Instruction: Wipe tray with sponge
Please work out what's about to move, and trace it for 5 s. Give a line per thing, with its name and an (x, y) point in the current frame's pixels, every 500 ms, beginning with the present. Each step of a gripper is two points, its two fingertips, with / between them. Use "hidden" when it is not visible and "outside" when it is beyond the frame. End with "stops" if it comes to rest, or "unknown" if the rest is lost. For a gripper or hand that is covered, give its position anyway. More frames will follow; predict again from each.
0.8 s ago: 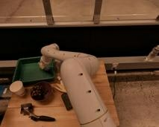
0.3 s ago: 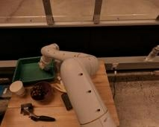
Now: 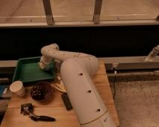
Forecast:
dark blue-grey sponge: (48, 68) (48, 68) (48, 68) (48, 68) (48, 68) (48, 68) (48, 68) (48, 68) (46, 65) stops
robot's right gripper: (43, 68)/(43, 67) (43, 68)/(43, 67) (43, 68)/(43, 67) (43, 68)/(43, 67) (43, 68)/(43, 67) (43, 68)/(43, 67) (43, 68)/(43, 67) (43, 68)/(43, 67) (40, 64)/(41, 63) stops

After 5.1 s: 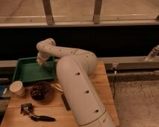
dark blue-grey sponge: (45, 64) (44, 63) (37, 68) (32, 73) (37, 74) (46, 67) (46, 63) (38, 66) (39, 71) (46, 69) (42, 63)
robot's right gripper: (41, 64)/(41, 64) (39, 64)/(40, 63) (34, 67)/(34, 66) (28, 74)/(28, 73) (33, 75)/(34, 75) (42, 67)/(43, 66) (43, 63)/(43, 62) (35, 67)/(35, 66) (33, 73)/(34, 72) (40, 69)/(41, 68) (37, 64)/(37, 63)

